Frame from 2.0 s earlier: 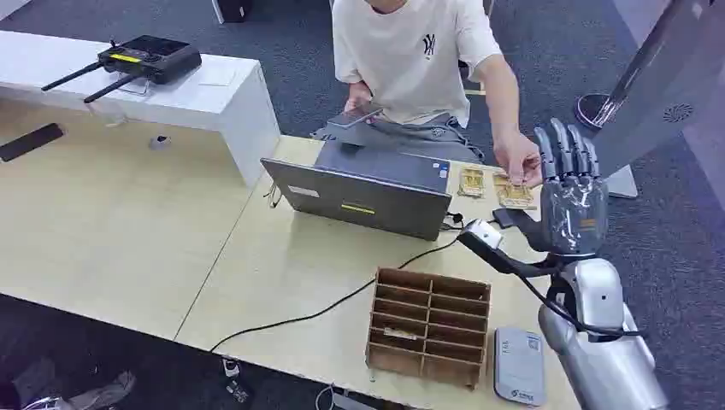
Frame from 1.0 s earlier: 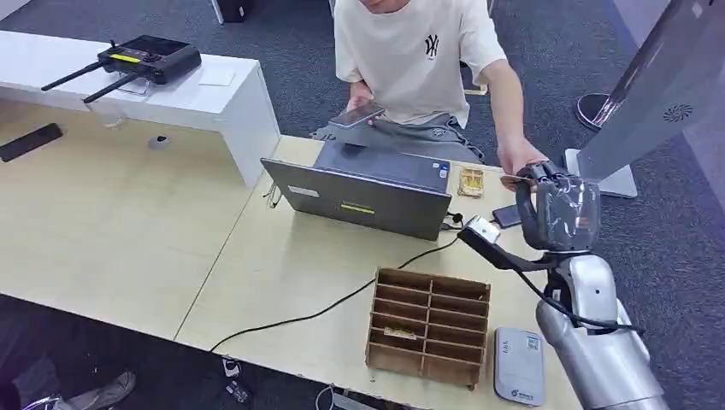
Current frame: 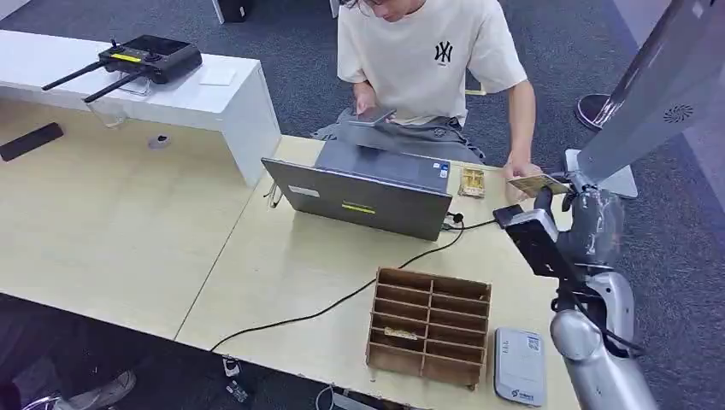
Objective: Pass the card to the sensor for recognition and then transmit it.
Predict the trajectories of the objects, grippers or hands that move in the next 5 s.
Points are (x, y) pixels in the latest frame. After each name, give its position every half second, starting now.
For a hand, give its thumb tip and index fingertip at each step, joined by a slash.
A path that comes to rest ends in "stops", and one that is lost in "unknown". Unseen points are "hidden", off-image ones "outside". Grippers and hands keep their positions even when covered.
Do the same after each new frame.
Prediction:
yellow printed card: (539, 186) (567, 203) (577, 226) (576, 252) (576, 279) (571, 294) (568, 312) (564, 330) (559, 347) (558, 355) (553, 355)
light blue smartphone: (372, 116) (383, 117) (388, 117) (390, 115) (392, 113) (405, 96) (427, 77) (440, 66) (451, 57) (455, 59) (446, 55)
right robot hand: (546, 190)/(554, 178) (574, 210)/(585, 199) (585, 234)/(597, 223) (585, 261)/(598, 250) (586, 287)/(599, 277) (580, 300)/(594, 291) (576, 319)/(590, 309) (573, 336)/(586, 325) (570, 352)/(583, 341) (570, 361)/(582, 349) (564, 360)/(577, 348)
human hand on the left: (360, 110)/(385, 119) (369, 112)/(397, 121) (374, 112)/(404, 120) (377, 109)/(408, 117) (380, 106)/(412, 115) (392, 94)/(423, 104) (414, 81)/(443, 86) (428, 72)/(455, 75) (439, 64)/(465, 66) (442, 65)/(469, 69) (433, 61)/(460, 65)
human hand on the right: (511, 188)/(526, 195) (520, 194)/(535, 206) (524, 196)/(538, 211) (524, 197)/(537, 211) (524, 198)/(536, 212) (525, 199)/(536, 213) (530, 199)/(539, 212) (536, 199)/(542, 211) stops

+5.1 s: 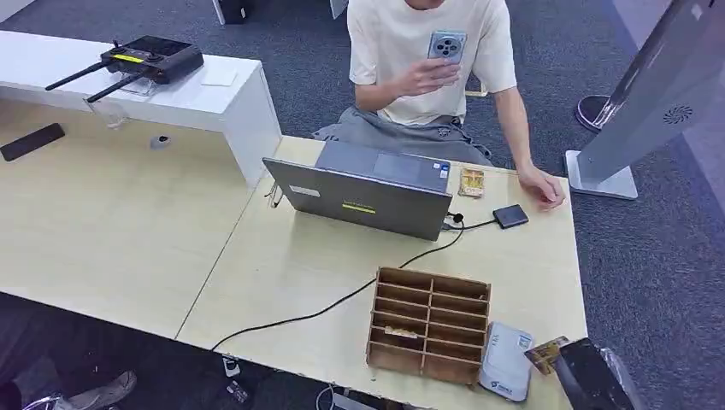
yellow printed card: (552, 354) (560, 335) (529, 348) (508, 360) (509, 360) (510, 360) (509, 361) (507, 363) (505, 365) (505, 363) (512, 349)
light blue smartphone: (444, 53) (438, 48) (432, 48) (432, 51) (434, 54) (436, 54) (436, 54) (435, 54) (432, 53) (431, 51) (431, 46)
right robot hand: (563, 359)/(575, 348) (570, 341)/(582, 327) (542, 354)/(553, 338) (520, 365)/(531, 347) (519, 364)/(531, 346) (518, 364)/(530, 346) (516, 364)/(528, 345) (512, 365)/(524, 347) (508, 367)/(520, 350) (508, 365)/(521, 347) (516, 353)/(528, 336)
human hand on the left: (431, 60)/(458, 63) (424, 56)/(451, 58) (419, 55)/(446, 56) (420, 58)/(446, 60) (421, 60)/(448, 62) (422, 60)/(449, 62) (423, 60)/(450, 62) (421, 60)/(448, 61) (418, 59)/(445, 60) (417, 58)/(444, 59) (417, 53)/(444, 53)

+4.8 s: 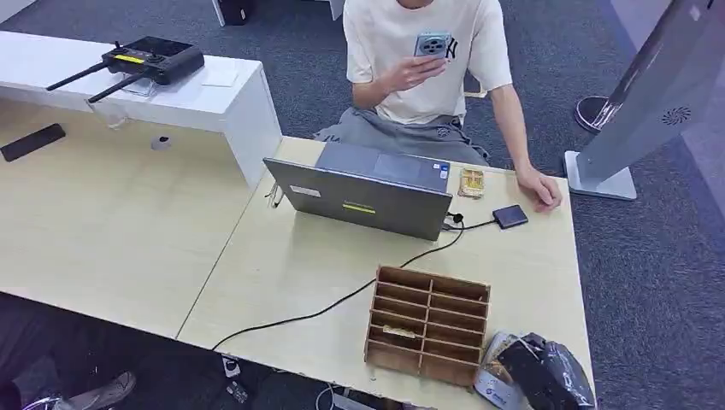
yellow printed card: (506, 358) (520, 335) (537, 304) (544, 285) (540, 255) (519, 208) (498, 160) (494, 142) (495, 130) (495, 119) (547, 170)
light blue smartphone: (431, 50) (432, 40) (429, 24) stops
right robot hand: (510, 361)/(522, 343) (526, 341)/(537, 325) (546, 309)/(558, 297) (555, 291)/(567, 280) (551, 261)/(563, 250) (529, 212)/(540, 199) (506, 163)/(517, 148) (500, 144)/(510, 129) (498, 133)/(507, 117) (497, 122)/(504, 105) (472, 153)/(485, 96)
human hand on the left: (417, 57)/(443, 57) (417, 46)/(445, 46) (413, 32)/(441, 32) (413, 25)/(439, 25) (413, 22)/(439, 22) (413, 26)/(439, 26) stops
human hand on the right: (539, 198)/(543, 211) (538, 199)/(540, 211) (537, 200)/(539, 212) (537, 200)/(539, 211) (535, 197)/(538, 208) (529, 191)/(536, 201) (523, 186)/(534, 194) (512, 169)/(524, 174) (498, 149)/(512, 152) (485, 130)/(500, 129) (538, 168)/(553, 166)

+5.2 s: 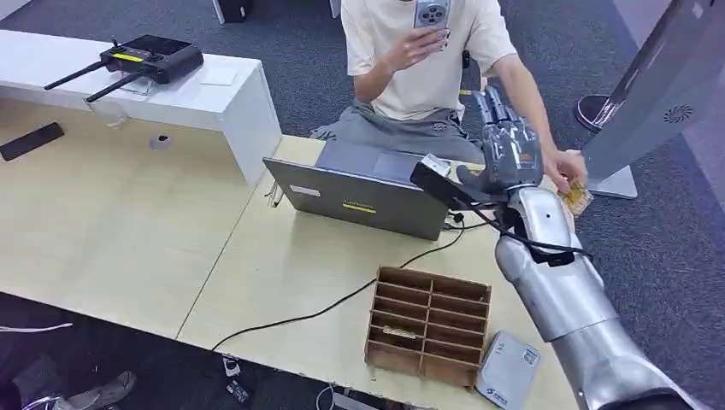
yellow printed card: (573, 197) (575, 217) (572, 216) (572, 215) (576, 217) (576, 217) (573, 216) (564, 215) (561, 210) stops
light blue smartphone: (431, 22) (433, 35) (425, 40) (419, 43) (417, 47) (415, 55) (413, 65) (412, 67) (412, 70) (407, 77) (405, 82)
right robot hand: (460, 170)/(476, 93) (452, 178)/(472, 89) (441, 197)/(486, 111) (435, 233)/(488, 149) (418, 282)/(462, 198) (404, 311)/(433, 230) (398, 327)/(412, 252) (391, 330)/(390, 294) (386, 334)/(382, 321) (384, 339)/(379, 322) (386, 340)/(380, 319)
human hand on the left: (413, 33)/(439, 32) (417, 43)/(445, 44) (409, 47)/(436, 49) (404, 49)/(431, 51) (402, 53)/(428, 55) (400, 59)/(427, 64) (399, 65)/(426, 74) (399, 65)/(427, 76) (397, 67)/(426, 78) (393, 74)/(422, 85) (392, 78)/(420, 89)
human hand on the right: (565, 189)/(581, 187) (565, 211)/(587, 213) (560, 211)/(576, 214) (559, 213)/(572, 215) (560, 215)/(573, 218) (561, 215)/(576, 217) (563, 213)/(579, 214) (556, 206)/(568, 212) (555, 206)/(566, 211) (559, 206)/(569, 208) (559, 205)/(569, 204)

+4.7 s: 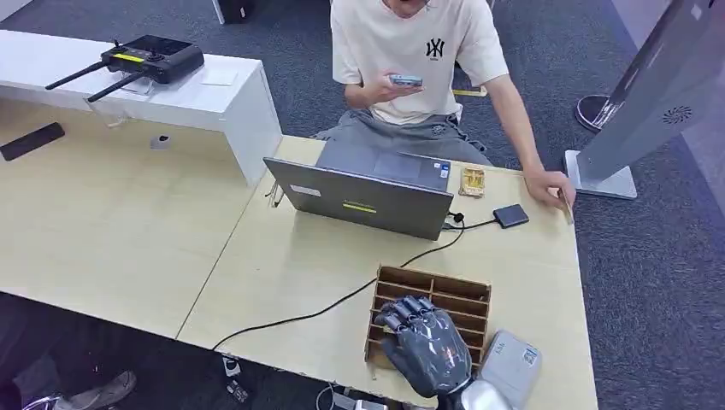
yellow printed card: (566, 207) (563, 208) (560, 210) (556, 211) (556, 211) (557, 210) (558, 210) (557, 211) (556, 212) (549, 205) (548, 200)
yellow printed card: (399, 333) (399, 333) (399, 333) (399, 333) hidden hidden hidden (404, 298) (411, 284) (427, 274) (442, 260)
light blue smartphone: (404, 82) (406, 82) (407, 83) (409, 84) (413, 84) (411, 84) (410, 81) (413, 70) (415, 59) (413, 77) (409, 96)
right robot hand: (384, 341)/(378, 321) (387, 339)/(382, 318) (391, 337)/(385, 315) (394, 335)/(389, 313) (394, 325)/(390, 314) (394, 321)/(389, 309) (393, 317)/(389, 303) (396, 306)/(393, 291) (403, 294)/(402, 279) (423, 287)/(420, 270) (438, 273)/(436, 258)
human hand on the left: (391, 77)/(419, 88) (392, 79)/(421, 89) (394, 81)/(422, 91) (395, 83)/(424, 92) (400, 83)/(427, 93) (397, 83)/(425, 93) (397, 83)/(424, 91) (400, 73)/(426, 79) (400, 62)/(429, 68) (397, 71)/(433, 82) (391, 91)/(427, 96)
human hand on the right: (561, 205)/(571, 205) (558, 205)/(568, 203) (555, 204)/(566, 200) (553, 204)/(563, 198) (553, 205)/(564, 199) (553, 204)/(564, 200) (554, 203)/(565, 201) (553, 205)/(564, 203) (551, 206)/(562, 204) (545, 208)/(556, 207) (544, 201)/(554, 199)

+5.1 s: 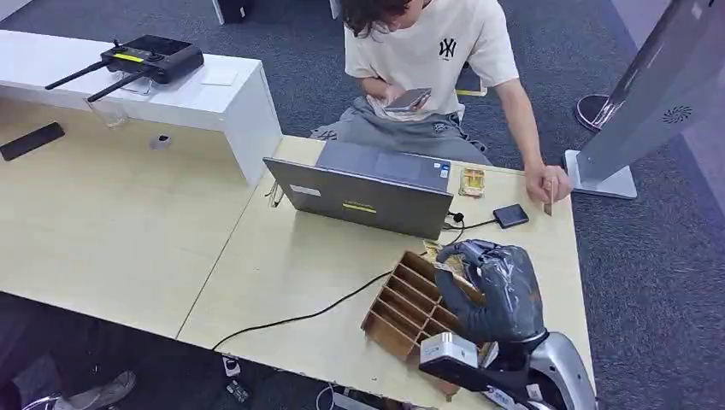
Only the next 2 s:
yellow printed card: (548, 199) (554, 181) hidden hidden hidden
yellow printed card: (445, 257) (452, 225) (455, 179) (461, 135) (464, 109)
light blue smartphone: (408, 100) (412, 108) (411, 109) (401, 109) (394, 110)
right robot hand: (441, 271)/(439, 256) (447, 239)/(447, 224) (450, 194)/(450, 178) (450, 146)/(450, 130) (451, 117)/(451, 101)
human hand on the left: (390, 95)/(426, 99) (398, 104)/(425, 112) (395, 108)/(420, 114) (385, 107)/(411, 114) (378, 106)/(406, 113)
human hand on the right: (544, 199)/(554, 197) (553, 189)/(563, 188) (553, 189)/(564, 191) (553, 174)/(563, 177) (553, 164)/(563, 168)

